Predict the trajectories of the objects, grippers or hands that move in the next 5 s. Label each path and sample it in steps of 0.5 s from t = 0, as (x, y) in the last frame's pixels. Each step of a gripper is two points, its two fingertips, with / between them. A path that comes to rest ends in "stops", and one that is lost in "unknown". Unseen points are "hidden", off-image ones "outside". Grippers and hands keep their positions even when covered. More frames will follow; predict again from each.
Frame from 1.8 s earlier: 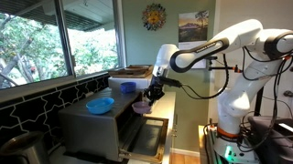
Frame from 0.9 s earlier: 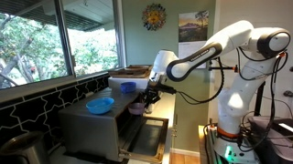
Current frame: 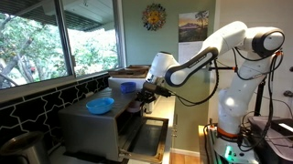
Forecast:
gripper: (142, 107)/(141, 106) (140, 107)/(139, 107) (140, 107)/(139, 107) (141, 108)/(139, 108) (142, 110)/(138, 109) (147, 112)/(137, 109) (149, 113)/(137, 109) (149, 113)/(137, 109) (148, 112)/(136, 108) (147, 111)/(136, 108) (146, 106)/(135, 105)

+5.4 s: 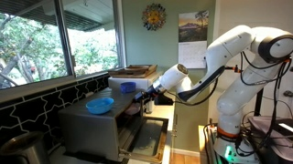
gripper: (145, 102)/(135, 102) (144, 100)/(136, 101) (144, 99)/(137, 101) (144, 106)/(139, 107) (143, 104)/(139, 104) (139, 100)/(135, 99) (136, 105)/(128, 102) (137, 90)/(126, 81) (137, 91)/(125, 83) (130, 88)/(118, 80) (123, 93)/(108, 88)

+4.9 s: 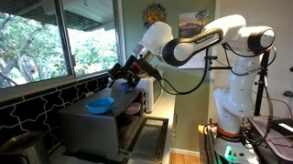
light blue bowl: (100, 106) (100, 106) (100, 106) (100, 105) (101, 102) (102, 98) (116, 96) (138, 104) (145, 112) (144, 113) (142, 114)
gripper: (123, 92)/(109, 87) (121, 93)/(106, 91) (119, 99)/(106, 99) (118, 102)/(106, 102) (113, 103)/(111, 103) (113, 96)/(113, 96) (126, 91)/(125, 91) (147, 97)/(146, 98) (154, 105)/(153, 106) (154, 107)/(153, 108) (153, 109)/(152, 109)

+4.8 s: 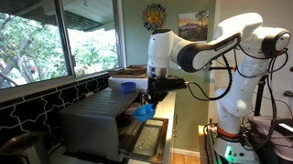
light blue bowl: (144, 113) (137, 119) (132, 120) (128, 120) (124, 120) (122, 121) stops
gripper: (154, 107)/(153, 108) (148, 114)/(147, 114) (142, 116)/(141, 116) (140, 116)/(139, 116) (134, 117)/(133, 117) (132, 118)/(131, 118) (132, 118)/(129, 118) (138, 120)/(127, 117) (141, 117)/(125, 114) (140, 116)/(124, 113) (139, 112)/(124, 111)

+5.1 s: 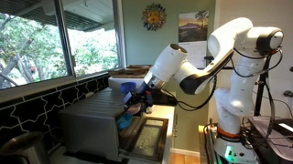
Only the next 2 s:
gripper: (140, 110)/(125, 109) (149, 105)/(136, 108) (158, 96)/(148, 99) (164, 86)/(158, 90) (169, 77)/(164, 80)

